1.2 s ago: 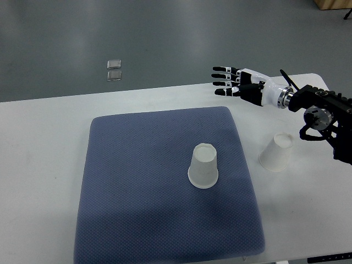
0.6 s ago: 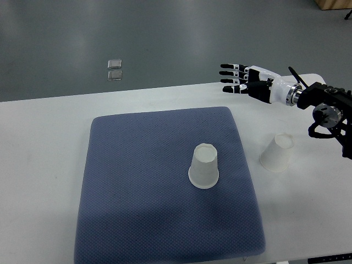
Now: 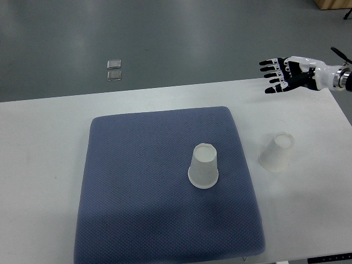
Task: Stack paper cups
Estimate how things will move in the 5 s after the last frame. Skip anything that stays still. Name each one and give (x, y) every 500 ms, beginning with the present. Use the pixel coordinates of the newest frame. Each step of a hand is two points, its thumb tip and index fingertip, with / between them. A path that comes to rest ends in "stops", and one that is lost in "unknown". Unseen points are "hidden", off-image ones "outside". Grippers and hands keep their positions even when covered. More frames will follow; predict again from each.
white paper cup: (277, 152) (277, 152) (277, 152) (277, 152) (277, 152) (276, 151) (275, 149) (279, 136) (263, 115) (225, 108) (211, 125)
black and white robot hand: (265, 91)/(269, 82) (284, 114)/(263, 83) (293, 134)/(264, 104) (296, 154)/(268, 124) (290, 157)/(264, 126) (286, 157)/(264, 130) (284, 155)/(265, 135) (288, 142)/(270, 126) (273, 121)/(252, 105) (238, 113)/(213, 97) (225, 129)/(198, 115)

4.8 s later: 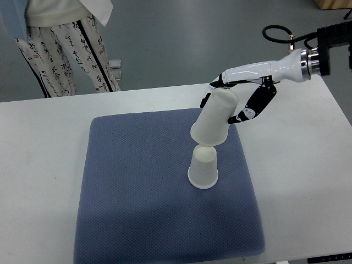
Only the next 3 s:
white paper cup: (214, 118) (209, 134) (210, 142) (206, 148) (204, 160) stops
black and white robot hand: (228, 122)/(201, 107) (223, 138)/(195, 125) (224, 146)/(197, 133) (219, 148)/(192, 131) (217, 141)/(184, 109) (231, 80)/(219, 69) (237, 82)/(228, 78)

